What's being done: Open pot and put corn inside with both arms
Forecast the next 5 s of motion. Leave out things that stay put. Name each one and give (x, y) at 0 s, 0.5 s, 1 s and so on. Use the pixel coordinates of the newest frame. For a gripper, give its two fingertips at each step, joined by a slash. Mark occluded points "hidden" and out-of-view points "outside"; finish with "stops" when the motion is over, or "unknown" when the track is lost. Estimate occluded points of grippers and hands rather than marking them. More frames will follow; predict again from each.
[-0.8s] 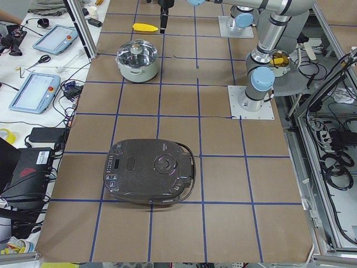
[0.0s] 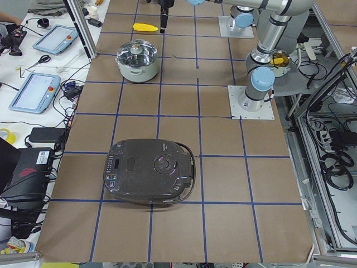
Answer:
right gripper: (162, 33)/(163, 31) (162, 33)/(163, 31) (162, 33)/(163, 31) (161, 33)/(162, 31) (154, 35)/(155, 32) (138, 38)/(139, 34) (134, 44)/(134, 40) (134, 52)/(134, 47) stops

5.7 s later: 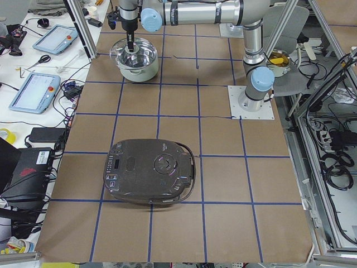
glass pot lid: (132, 53) (139, 76) (147, 100) (151, 112) (153, 114) stops
yellow corn cob: hidden hidden hidden (139, 36) (138, 45) (138, 52) (138, 59) stops
right gripper: (131, 51)/(131, 48) (138, 75)/(138, 72) (146, 99)/(146, 95) (150, 112)/(150, 108) (151, 112)/(151, 108) (148, 104)/(148, 99) (145, 96)/(145, 91) (148, 79)/(148, 74) (155, 56)/(155, 52) (161, 35)/(162, 32) (163, 35)/(163, 32)
left gripper: (143, 27)/(143, 23) (141, 30)/(141, 27) (138, 34)/(138, 30) (137, 40)/(137, 36) (136, 48)/(136, 43) (136, 42)/(136, 37) (136, 35)/(137, 31) outside outside outside outside

